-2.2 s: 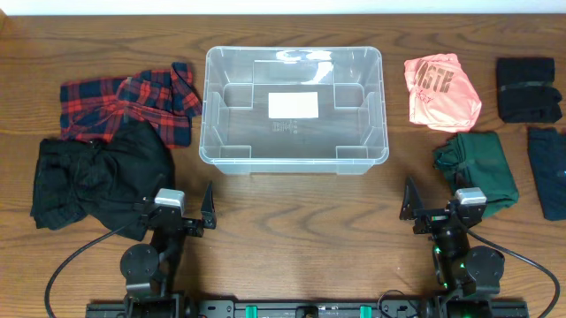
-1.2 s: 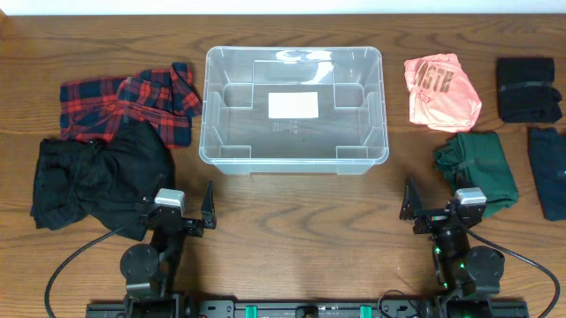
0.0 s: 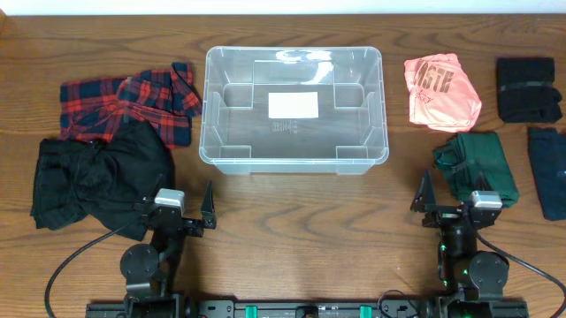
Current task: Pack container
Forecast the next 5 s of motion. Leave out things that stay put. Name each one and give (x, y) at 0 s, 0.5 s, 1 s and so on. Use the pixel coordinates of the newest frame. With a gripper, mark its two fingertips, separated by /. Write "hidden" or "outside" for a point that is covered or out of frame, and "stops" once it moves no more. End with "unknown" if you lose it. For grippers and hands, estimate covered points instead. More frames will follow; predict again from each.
pink printed shirt: (441, 93) (441, 93) (441, 93) (441, 93) (440, 93) (437, 93) (434, 93) (422, 77) (396, 38) (312, 48) (261, 72)
robot's right gripper: (426, 170)/(476, 173) (452, 87)/(508, 87) (464, 48)/(507, 52) (445, 93)/(481, 98) (460, 93)/(497, 103) (447, 93)/(478, 104) (444, 91)/(445, 92) (463, 57)/(465, 57) (418, 0)/(421, 0) (310, 34)/(313, 34) (261, 62)/(263, 62)

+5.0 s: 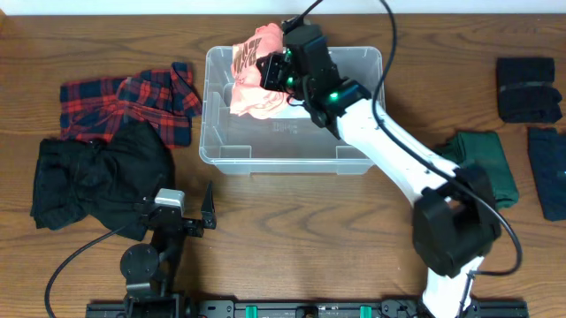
pink printed shirt: (261, 72) (255, 74) (239, 89) (244, 94) (252, 102) (253, 102) (253, 102) (254, 102) (256, 103) stops
robot's right gripper: (261, 62)/(263, 62) (256, 72)/(258, 73) (235, 86)/(237, 87) (226, 83)/(250, 92) (240, 89)/(278, 91) (257, 78)/(267, 73) (260, 74)/(260, 74) (249, 100)/(249, 100) (265, 98)/(265, 98) (270, 33)/(311, 16) (459, 19)/(508, 35)

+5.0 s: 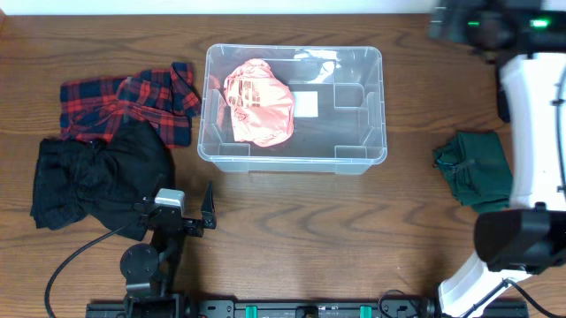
black folded garment with band: (528, 90) (528, 90) (528, 90) (525, 90) (522, 90) (519, 89) (517, 56) (448, 31) (360, 44) (338, 83) (334, 98)
robot's right gripper: (450, 18)/(499, 32) (537, 56)/outside (548, 87)/outside (525, 100)/(558, 116) (528, 93)/(541, 98) (526, 96)/(526, 96) (526, 56)/(526, 56) (443, 16)/(443, 16) (361, 44)/(361, 44) (335, 87)/(335, 87) (335, 95)/(335, 95)

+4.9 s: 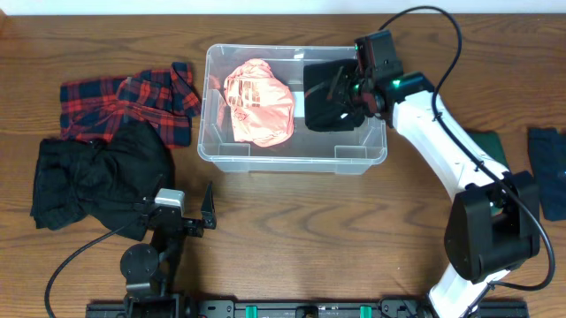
black folded garment with band: (334, 96) (332, 110) stops
green folded garment: (478, 172) (478, 172) (478, 172) (478, 172) (478, 172) (477, 172) (473, 171) (467, 158) (464, 108) (386, 73) (298, 92)
robot's right gripper: (335, 93)/(335, 93) (322, 88)/(347, 99) (318, 61)/(345, 70) (473, 104)/(504, 129) (483, 154)/(508, 182) (481, 171)/(499, 200) (485, 178)/(488, 183) (476, 163)/(476, 163) (473, 91)/(473, 91) (385, 54)/(385, 54) (276, 72)/(276, 72)

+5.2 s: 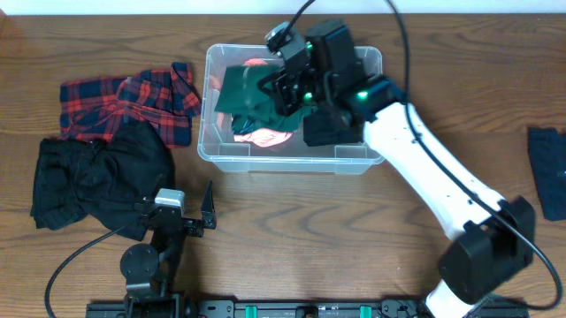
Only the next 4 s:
green folded garment: (264, 100) (255, 121) (259, 125) (263, 128) stops
robot's right gripper: (259, 85)/(259, 85) (247, 106)/(247, 106) (237, 119)/(259, 107) (269, 105)/(273, 103) (456, 95)/(496, 110) outside outside outside outside

